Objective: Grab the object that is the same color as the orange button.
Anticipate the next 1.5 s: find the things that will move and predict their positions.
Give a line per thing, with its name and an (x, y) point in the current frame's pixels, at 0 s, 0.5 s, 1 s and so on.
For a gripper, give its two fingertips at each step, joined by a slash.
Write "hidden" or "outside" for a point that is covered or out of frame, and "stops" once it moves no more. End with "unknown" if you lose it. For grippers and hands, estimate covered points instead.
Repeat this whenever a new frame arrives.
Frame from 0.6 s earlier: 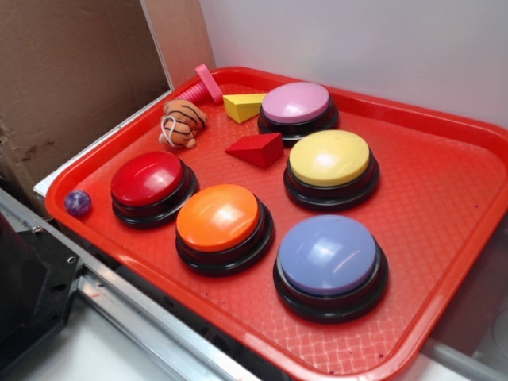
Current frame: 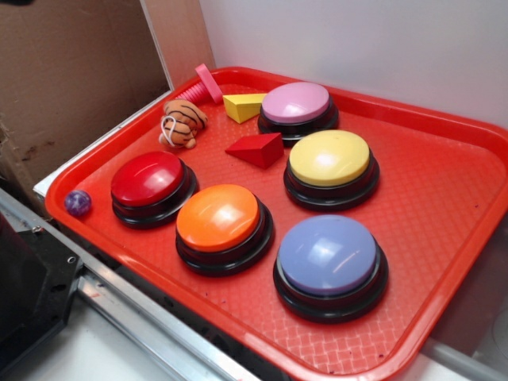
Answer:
robot's right gripper: outside (71, 55)/(129, 47) (136, 99)/(188, 86) (160, 130)/(208, 117)

